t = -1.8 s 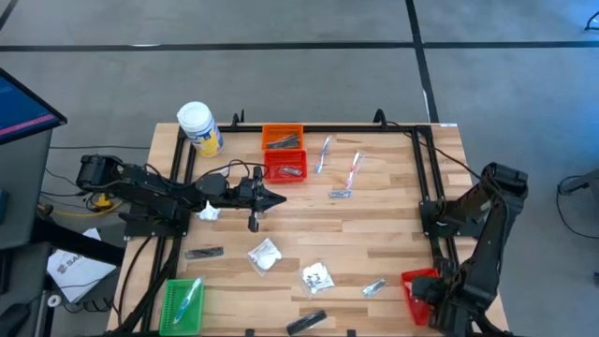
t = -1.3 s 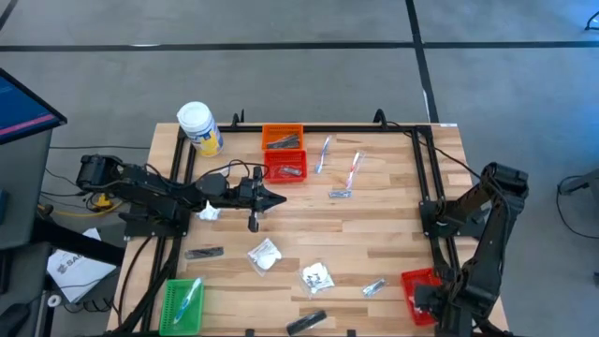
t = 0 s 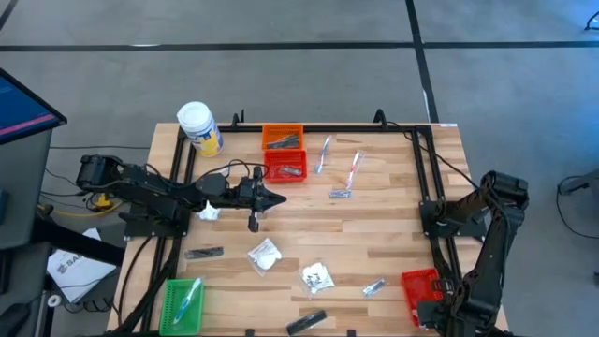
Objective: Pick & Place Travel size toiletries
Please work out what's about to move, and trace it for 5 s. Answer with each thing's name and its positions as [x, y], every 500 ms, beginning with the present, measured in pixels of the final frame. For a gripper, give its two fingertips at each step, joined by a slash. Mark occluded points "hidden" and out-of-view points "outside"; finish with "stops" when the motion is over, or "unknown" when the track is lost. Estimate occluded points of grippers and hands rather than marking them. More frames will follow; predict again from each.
robot's right gripper: [441, 324]/[441, 324] [440, 324]/[440, 324] [440, 327]/[439, 324] [440, 327]/[439, 323] [440, 324]/[439, 319] [435, 321]/[435, 317] [435, 328]/[435, 324] [432, 312]/[432, 305] [407, 300]/[408, 283] [382, 276]/[383, 263] [349, 271]/[349, 260]

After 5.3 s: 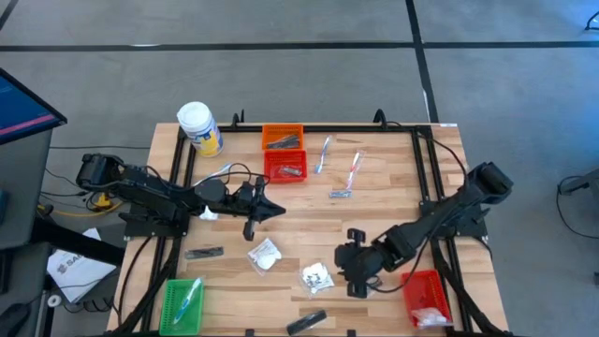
clear packet with white pads: [316, 278] [316, 278] [316, 278] [313, 276] [309, 273] [314, 248] [328, 247] [328, 266] stops
robot's right gripper: [338, 273]/[338, 262] [330, 269]/[334, 260] [330, 276]/[335, 268] [321, 283]/[324, 276] [319, 271]/[319, 271] [317, 246]/[317, 246] [337, 243]/[337, 243] [339, 267]/[339, 266] [326, 284]/[326, 284] [331, 289]/[331, 289] [329, 281]/[329, 281]

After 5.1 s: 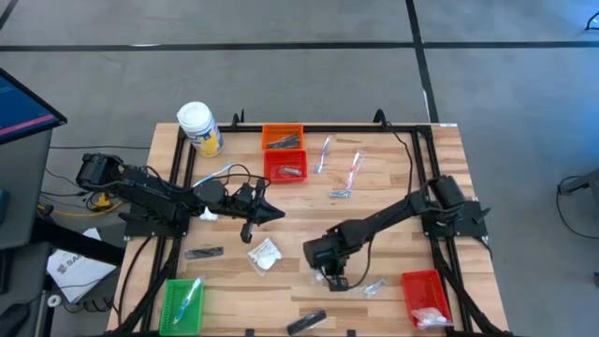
clear packet with white pads: [325, 268] hidden [335, 231] hidden hidden hidden [339, 247] [339, 247] [343, 240] hidden [343, 238]
robot's left gripper: [285, 216]/[285, 216] [285, 216]/[285, 216] [285, 215]/[285, 216] [285, 217]/[285, 217] [285, 217]/[285, 217] [285, 217]/[285, 217] [285, 216]/[285, 216] [285, 216]/[285, 216] [285, 216]/[285, 216] [285, 219]/[285, 219] [309, 248]/[309, 248]
robot's right gripper: [328, 273]/[328, 273] [321, 256]/[321, 256] [319, 226]/[319, 226] [329, 224]/[329, 224] [335, 239]/[335, 239] [317, 248]/[317, 248] [319, 259]/[319, 259] [315, 255]/[315, 255] [327, 222]/[327, 222] [345, 217]/[345, 217] [363, 232]/[363, 232]

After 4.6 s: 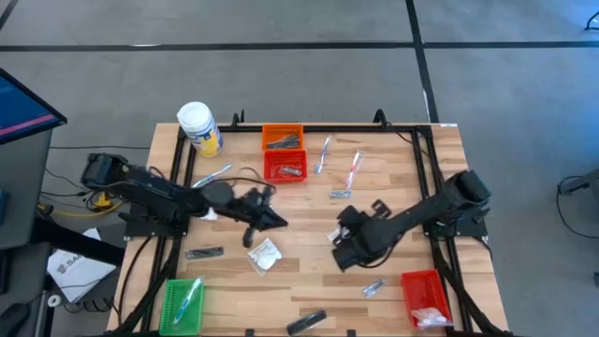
clear packet with white pads: [343, 238] [343, 238] [343, 238] [343, 237] [343, 237] [343, 237] [345, 238] [345, 240] [343, 245] [341, 251] [340, 253]
robot's left gripper: [288, 225]/[288, 225] [311, 247]/[311, 248] [317, 230]/[318, 239] [325, 236]/[327, 245] [322, 225]/[325, 234] [329, 231]/[330, 240] [328, 229]/[330, 238] [334, 236]/[335, 241] [331, 242]/[331, 242] [332, 245]/[332, 245] [333, 246]/[333, 246]
robot's right gripper: [354, 216]/[354, 216] [361, 237]/[361, 237] [357, 236]/[357, 236] [356, 244]/[359, 241] [365, 238]/[370, 235] [363, 238]/[369, 234] [362, 237]/[369, 233] [362, 237]/[368, 233] [362, 238]/[368, 234] [358, 246]/[365, 240] [353, 247]/[359, 241]

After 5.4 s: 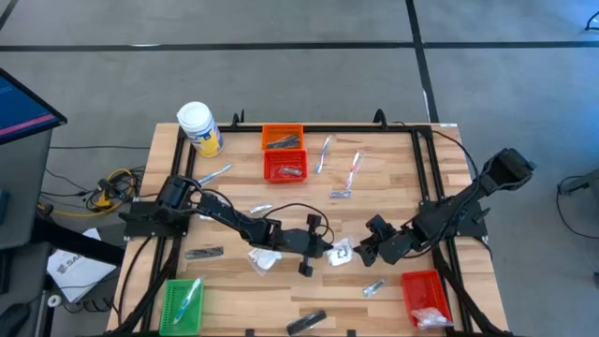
clear packet with white pads: [340, 252] [338, 254] [338, 254] [339, 254] [359, 257] [380, 261] [378, 261] hidden hidden hidden hidden
robot's left gripper: [333, 246]/[333, 246] [333, 246]/[333, 246] [331, 243]/[331, 243] [328, 235]/[328, 236] [328, 236]/[328, 236] [328, 260]/[328, 260] [340, 249]/[336, 258] [356, 252]/[350, 270] [354, 260]/[347, 278] [355, 252]/[350, 270] [354, 254]/[350, 268]
robot's right gripper: [353, 249]/[360, 243] [345, 257]/[349, 249] [347, 256]/[348, 255] [352, 256]/[352, 256] [389, 261]/[389, 260] [395, 264]/[395, 264] [395, 265]/[395, 265] [391, 277]/[391, 277] [375, 268]/[375, 268] [370, 261]/[370, 261] [364, 257]/[364, 257]

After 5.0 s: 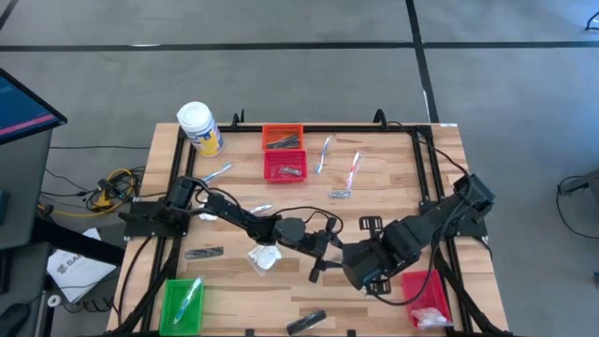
clear packet with white pads: hidden [351, 255] [349, 254] [346, 252] [341, 246] [341, 243] hidden hidden hidden hidden hidden
robot's left gripper: [354, 254]/[350, 268] [352, 260]/[352, 261] [352, 261]/[352, 262] [352, 260]/[352, 261] [353, 253]/[353, 253] [353, 249]/[353, 250] [349, 250]/[349, 251] [350, 245]/[350, 247] [347, 235]/[347, 252] [337, 219]/[339, 238] [338, 223]/[338, 241]
robot's right gripper: [364, 257]/[364, 257] [364, 257]/[364, 257] [360, 262]/[360, 261] [353, 267]/[355, 249] [350, 261]/[352, 242] [352, 261]/[354, 242] [350, 257]/[352, 242] [349, 250]/[349, 248] [359, 266]/[359, 265] [384, 297]/[384, 297] [424, 308]/[424, 308]

